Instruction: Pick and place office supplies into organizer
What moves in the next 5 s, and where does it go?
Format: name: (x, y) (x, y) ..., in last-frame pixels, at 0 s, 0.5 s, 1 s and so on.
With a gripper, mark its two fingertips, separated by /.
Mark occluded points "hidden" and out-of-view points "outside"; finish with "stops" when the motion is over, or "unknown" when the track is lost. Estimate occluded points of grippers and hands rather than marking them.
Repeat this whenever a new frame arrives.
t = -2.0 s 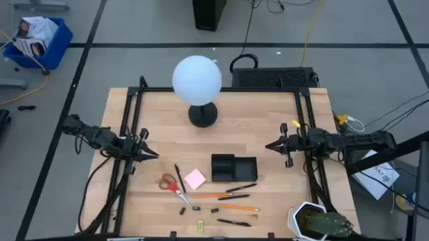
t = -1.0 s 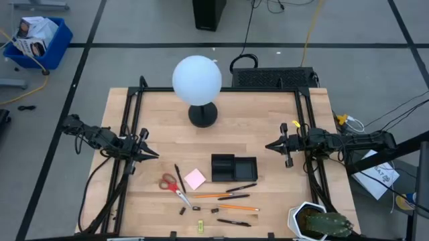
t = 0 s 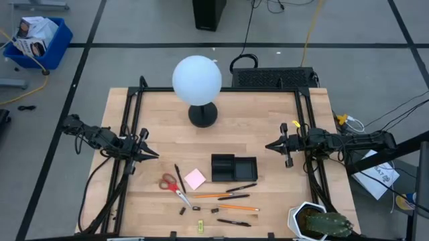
robot's right gripper: (266, 147)/(265, 146) (266, 145)/(266, 145) (265, 141)/(265, 140) (264, 131)/(264, 131) (249, 151)/(249, 146) (233, 189)/(231, 180) (222, 208)/(219, 201) (219, 213)/(216, 206) (220, 215)/(217, 208) (214, 217)/(211, 209) (213, 215)/(210, 208)

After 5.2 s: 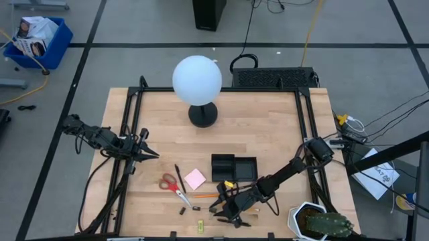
black binder clip: (196, 208) (196, 208) (196, 208) (196, 208) (196, 208) (196, 208) (196, 207) (199, 200) (209, 189) (216, 180) (222, 173)
robot's right gripper: (212, 214)/(209, 207) (203, 213)/(200, 205) (197, 209)/(195, 201) (196, 211)/(195, 203) (195, 211)/(193, 204) (195, 208)/(194, 206) (194, 206)/(194, 206) (197, 202)/(197, 202) (207, 191)/(207, 191) (223, 175)/(223, 175) (222, 172)/(222, 171)

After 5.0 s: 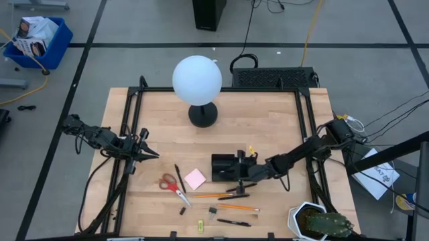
robot's left gripper: (159, 156)/(159, 158) (159, 156)/(159, 158) (159, 156)/(159, 158) (158, 155)/(157, 156) (158, 152)/(157, 155) (177, 170)/(174, 178) (181, 192)/(179, 202) (182, 201)/(183, 211) (184, 209)/(187, 219) (180, 205)/(184, 215) (179, 206)/(183, 215)

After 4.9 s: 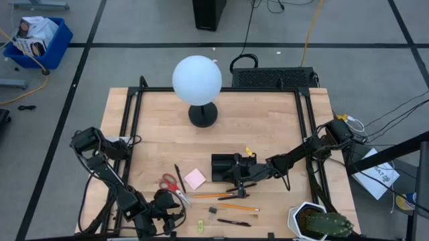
black binder clip: (182, 211) (182, 211) (182, 210) (186, 207) (199, 193) (212, 182) (225, 172) (227, 170) (225, 170) stops
robot's left gripper: (179, 206)/(183, 215) (179, 206)/(184, 215) (181, 207)/(183, 211) (185, 204)/(185, 205) (199, 193)/(199, 193) (209, 180)/(209, 180) (217, 169)/(218, 170) (217, 167)/(218, 169) (218, 167)/(218, 169) (214, 163)/(218, 171) (209, 167)/(212, 180)

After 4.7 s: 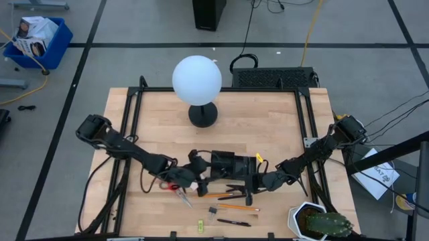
robot's left gripper: (214, 165)/(217, 177) (208, 167)/(211, 181) (197, 166)/(200, 181) (184, 169)/(182, 184) (173, 169)/(170, 183) (176, 169)/(173, 182) (175, 172)/(173, 185) (172, 166)/(171, 178) (172, 162)/(171, 175) (168, 172)/(164, 184) (162, 175)/(157, 187)
robot's right gripper: (226, 185)/(226, 176) (226, 186)/(226, 178) (226, 186)/(226, 178) (226, 185)/(226, 178) (226, 185)/(226, 178) (226, 184)/(226, 178) (227, 185)/(227, 179) (238, 177)/(237, 170) (256, 147)/(256, 141) (259, 137)/(261, 131) (259, 140)/(261, 135)

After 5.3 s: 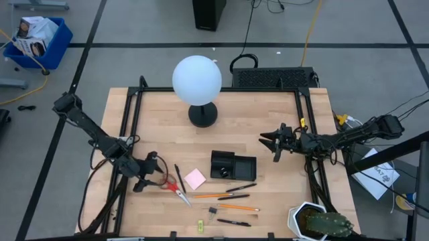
red-handled scissors: (174, 188) (174, 188) (174, 189) (174, 189) (175, 190) (176, 190) (180, 194) (192, 182) (204, 169) (210, 165) (210, 161)
robot's left gripper: (163, 174)/(158, 186) (162, 183)/(157, 194) (164, 184)/(161, 195) (163, 186)/(161, 192) (165, 186)/(165, 186) (167, 187)/(167, 188) (172, 193)/(172, 194) (185, 180)/(185, 181) (195, 168)/(195, 169) (201, 159)/(201, 160) (201, 159)/(201, 161)
robot's right gripper: (259, 140)/(261, 136) (259, 140)/(261, 136) (259, 140)/(261, 136) (259, 140)/(261, 136) (259, 140)/(261, 136) (259, 140)/(261, 136) (259, 140)/(261, 135) (261, 135)/(261, 132) (262, 134)/(261, 132) (239, 138)/(240, 134) (217, 144)/(219, 139)

